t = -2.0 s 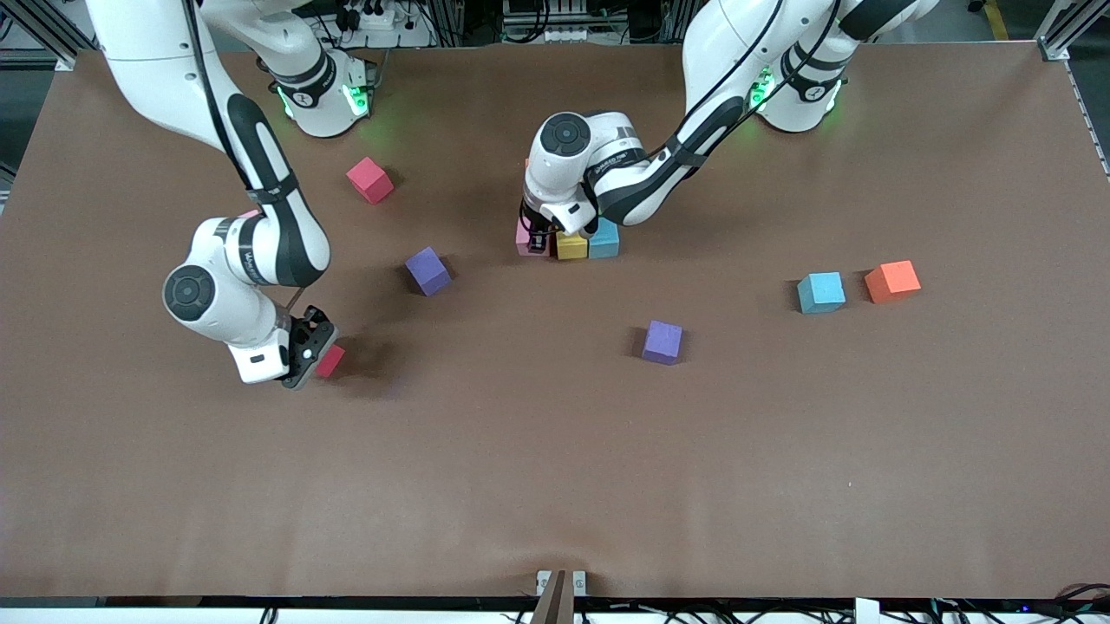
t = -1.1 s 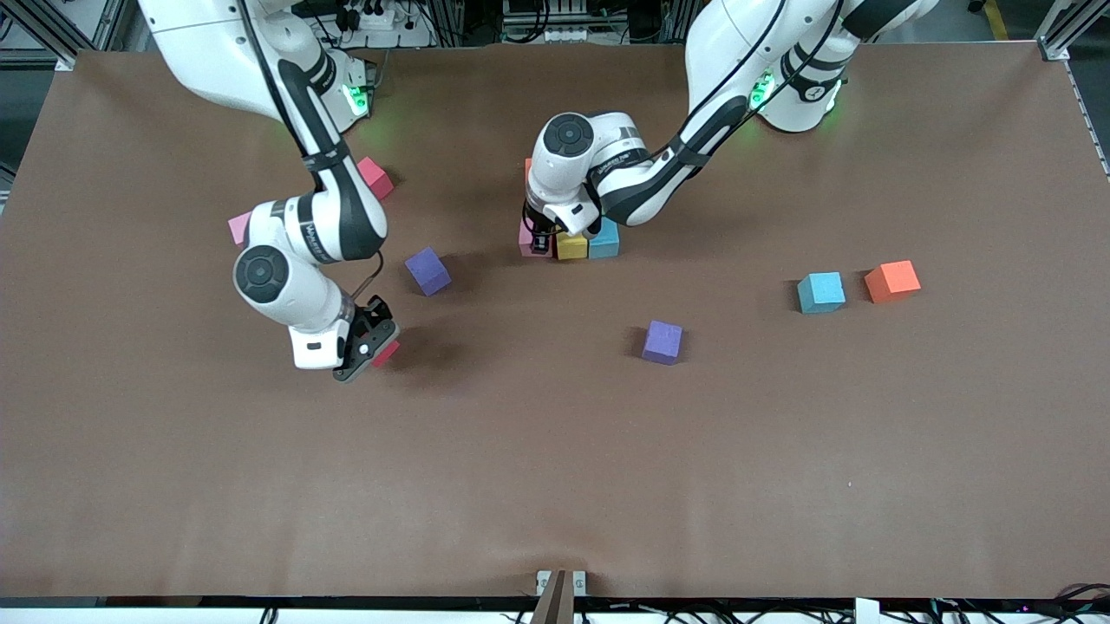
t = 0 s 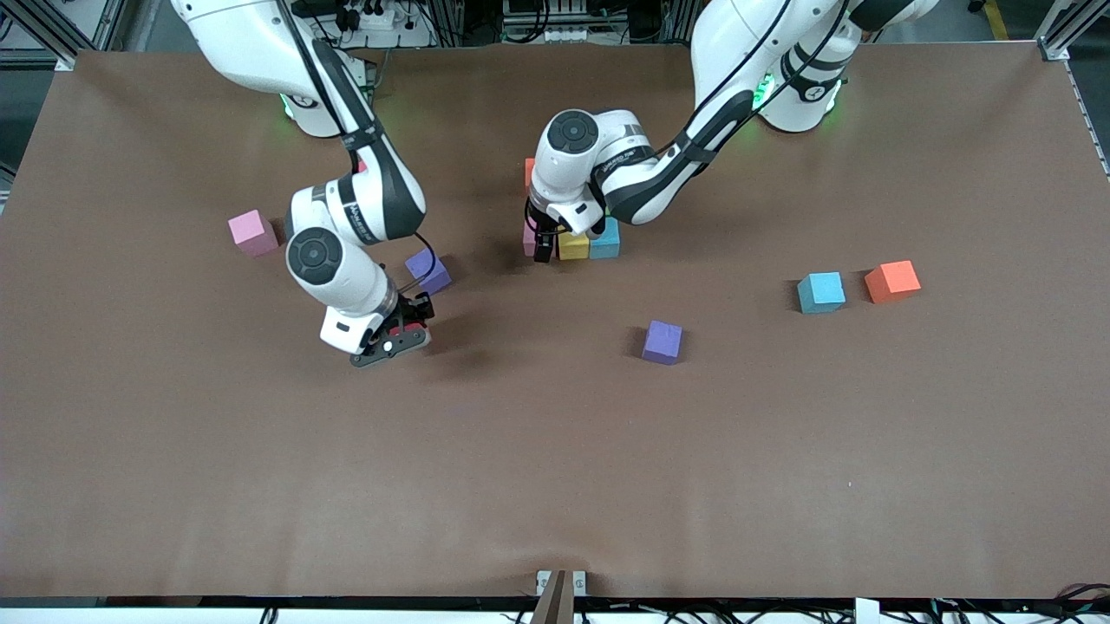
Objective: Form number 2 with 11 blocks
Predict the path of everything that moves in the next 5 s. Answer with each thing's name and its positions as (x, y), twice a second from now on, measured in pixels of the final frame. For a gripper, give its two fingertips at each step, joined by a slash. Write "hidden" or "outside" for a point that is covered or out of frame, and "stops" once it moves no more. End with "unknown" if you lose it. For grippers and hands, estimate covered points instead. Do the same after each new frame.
red block: (404, 331) (446, 311) (488, 284) (513, 282) (538, 280) (544, 277) (544, 274) (541, 272) stops
robot's left gripper: (538, 256)/(540, 217) (540, 252)/(540, 211) (593, 277)/(596, 231) (642, 314)/(662, 272) (652, 342)/(690, 315) (642, 343)/(689, 335) stops
robot's right gripper: (395, 334)/(421, 324) (441, 309)/(468, 303) (483, 285)/(510, 284) (513, 290)/(538, 291) (527, 282)/(553, 281) (528, 276)/(553, 275) (528, 274)/(553, 272) stops

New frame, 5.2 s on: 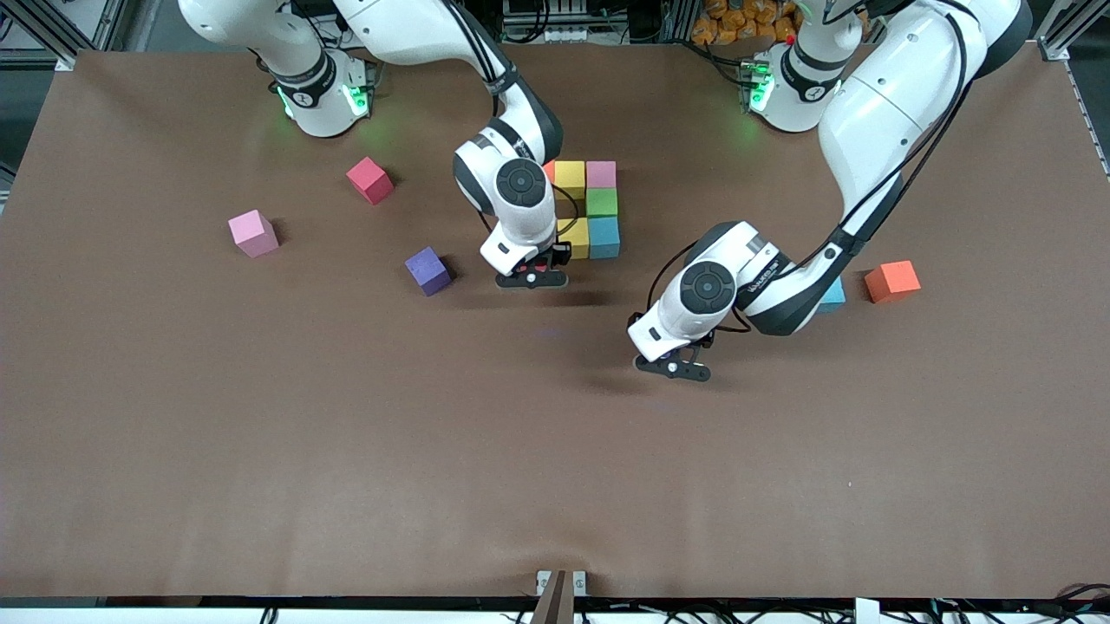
purple block: hidden hidden hidden (683, 357) (666, 349) (644, 334) (604, 325) (573, 317) (553, 310) (546, 304) (542, 300)
robot's left gripper: (642, 335)/(686, 343) (650, 339)/(677, 344) (654, 346)/(680, 350) (665, 350)/(693, 353) (649, 341)/(677, 341) (619, 327)/(647, 327) (576, 321)/(603, 316) (550, 318)/(575, 312) (537, 310)/(563, 304) (531, 306)/(556, 302) (528, 301)/(554, 300)
robot's right gripper: (523, 268)/(548, 267) (525, 265)/(551, 264) (525, 264)/(550, 264) (516, 262)/(558, 263) (518, 264)/(562, 265) (492, 281)/(540, 283) (424, 323)/(474, 322) (358, 356)/(410, 356) (319, 372)/(370, 371) (320, 370)/(371, 363) (331, 358)/(378, 337)

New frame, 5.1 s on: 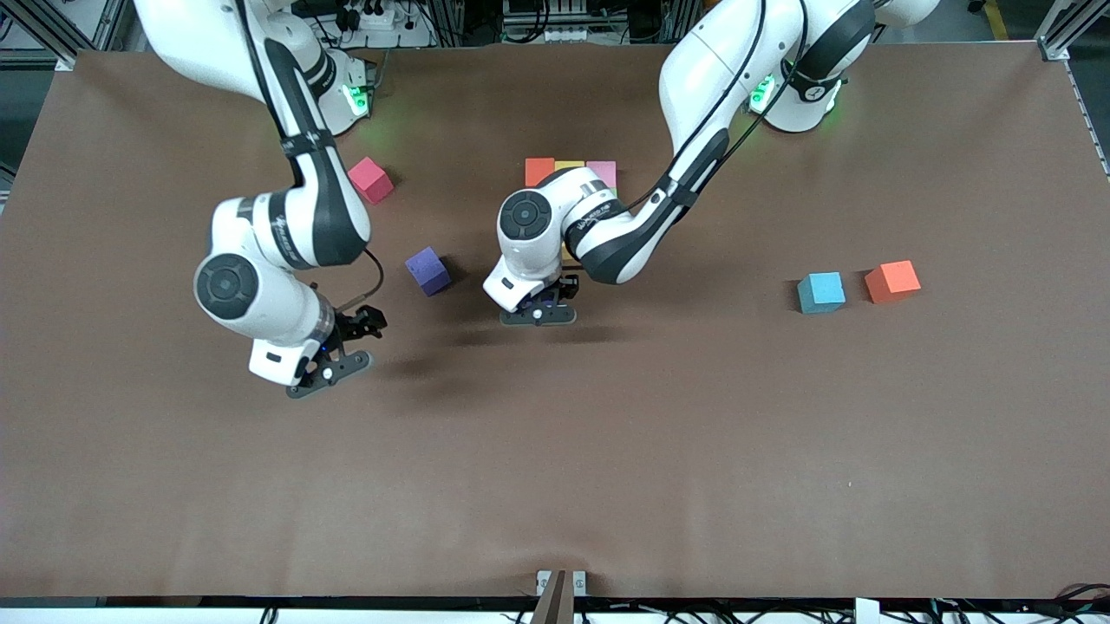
robot's left gripper: (529, 301)/(554, 300) (528, 300)/(553, 299) (525, 295)/(550, 294) (524, 292)/(549, 292) (520, 291)/(554, 290) (514, 295)/(559, 293) (548, 299)/(600, 290) (678, 312)/(733, 293) (796, 310)/(852, 292) (835, 286)/(891, 272) (847, 280)/(900, 270)
robot's right gripper: (329, 356)/(376, 334) (332, 310)/(375, 283) (362, 288)/(402, 259) (370, 282)/(408, 253) (370, 282)/(408, 253) (371, 282)/(408, 252) (395, 275)/(430, 244) (402, 285)/(436, 255) (410, 282)/(442, 254) (407, 282)/(440, 255) (416, 282)/(437, 265)

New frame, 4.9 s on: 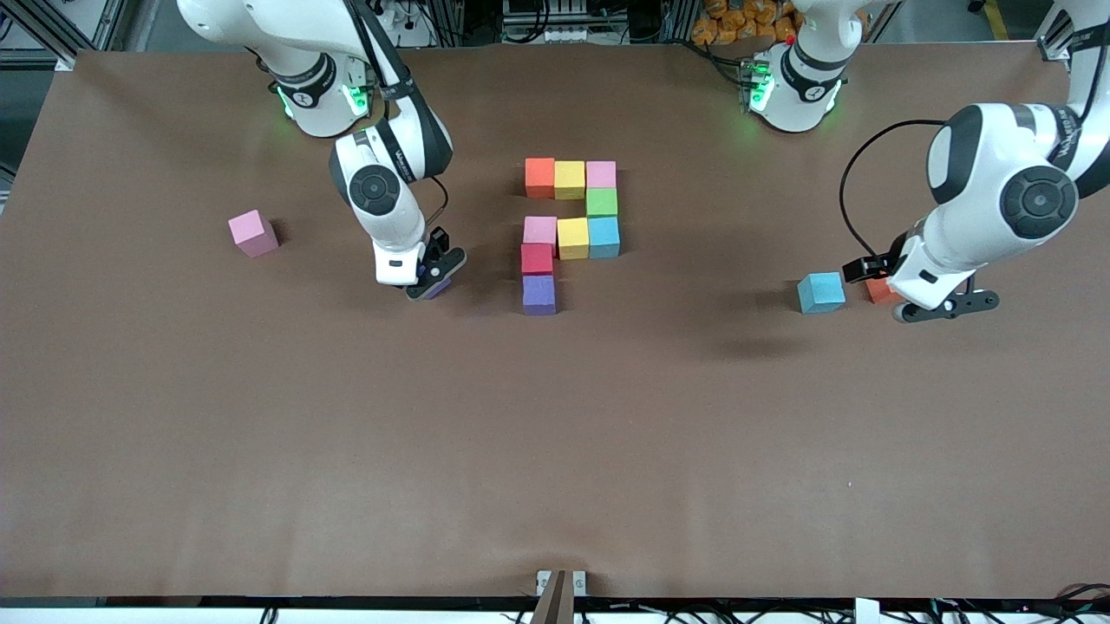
purple block: (432, 276) (450, 283) (501, 286) (552, 293) (577, 301) (579, 303) (577, 303) stops
robot's left gripper: (853, 279)/(907, 269) (827, 289)/(876, 281) (827, 296)/(874, 288) (818, 294)/(863, 287) (811, 296)/(856, 289) (805, 296)/(849, 290) (801, 296)/(844, 289) stops
robot's right gripper: (414, 280)/(435, 263) (430, 285)/(452, 266) (467, 290)/(486, 267) (536, 300)/(549, 275) (566, 313)/(577, 287) (571, 313)/(578, 286) (569, 314)/(573, 287) (573, 313)/(574, 287) (573, 309)/(574, 283) (567, 311)/(567, 286) (562, 313)/(562, 288)

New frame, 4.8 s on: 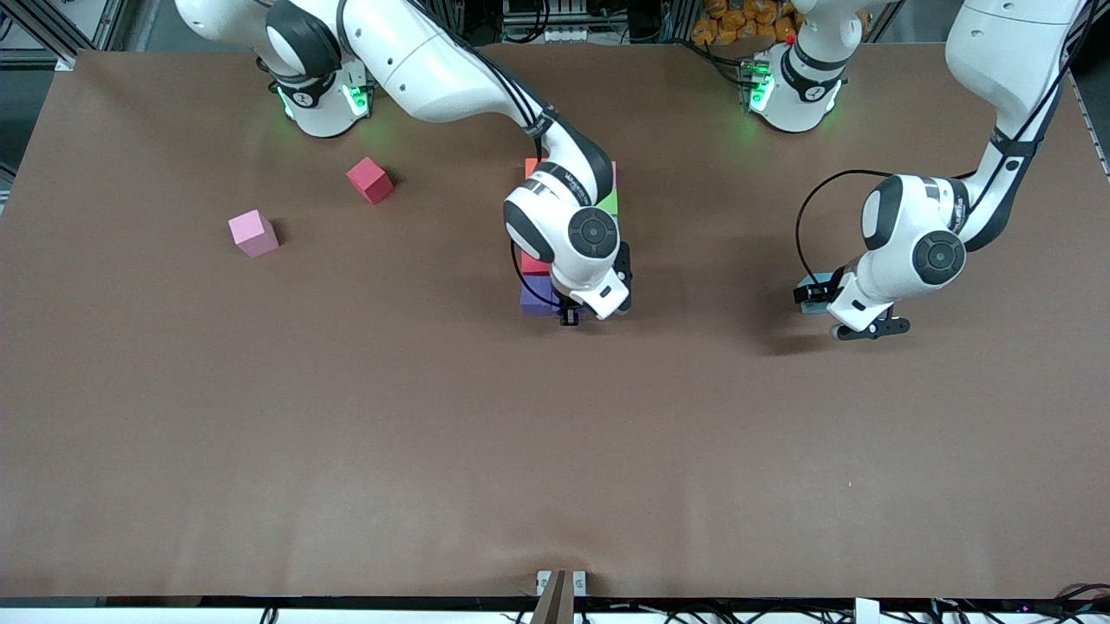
light blue block: (820, 293) (820, 293) (820, 295) (821, 295) (824, 297) (825, 299) (816, 301) (782, 304) (759, 311) (757, 316) (763, 326)
robot's left gripper: (802, 300)/(840, 294) (804, 301)/(838, 296) (806, 303)/(836, 298) (810, 303)/(838, 299) (813, 304)/(841, 299) (815, 305)/(844, 301) (802, 309)/(832, 303) (773, 317)/(799, 304) (752, 325)/(776, 306) (752, 330)/(772, 309) (761, 344)/(779, 321)
robot's right gripper: (563, 313)/(563, 288) (562, 313)/(562, 288) (565, 318)/(563, 276) (567, 316)/(565, 273) (565, 306)/(564, 261) (508, 346)/(516, 297) (366, 402)/(394, 352) (206, 427)/(250, 385) (120, 407)/(175, 374) (126, 374)/(183, 346) (168, 370)/(223, 343)

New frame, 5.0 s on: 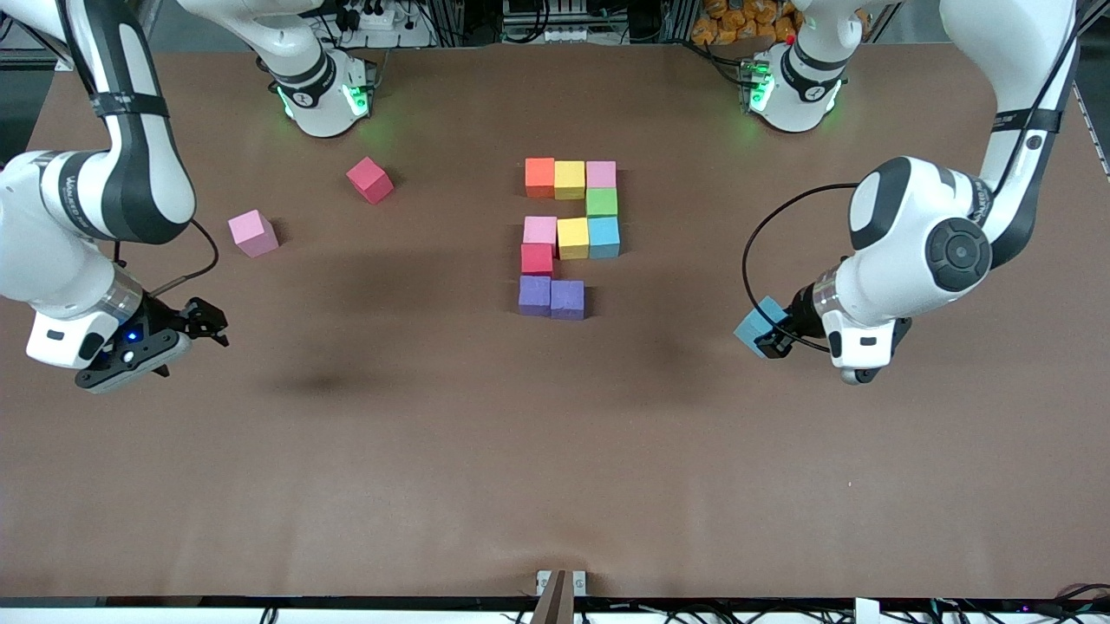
light blue block: (763, 328) (759, 302) (741, 295) (700, 302) (653, 322) (626, 310) (616, 307) (608, 307) stops
robot's left gripper: (760, 344)/(778, 320) (754, 320)/(776, 296) (731, 306)/(753, 282) (716, 322)/(730, 294) (657, 344)/(660, 313) (632, 325)/(631, 296) (623, 322)/(621, 294) (614, 322)/(612, 295) (608, 320)/(606, 293) stops
robot's right gripper: (166, 371)/(221, 343) (103, 368)/(168, 346) (77, 332)/(145, 326) (81, 312)/(150, 303) (81, 270)/(149, 260) (27, 247)/(101, 239) outside/(71, 226) outside/(76, 218) outside/(36, 212) outside/(43, 212) outside/(23, 211)

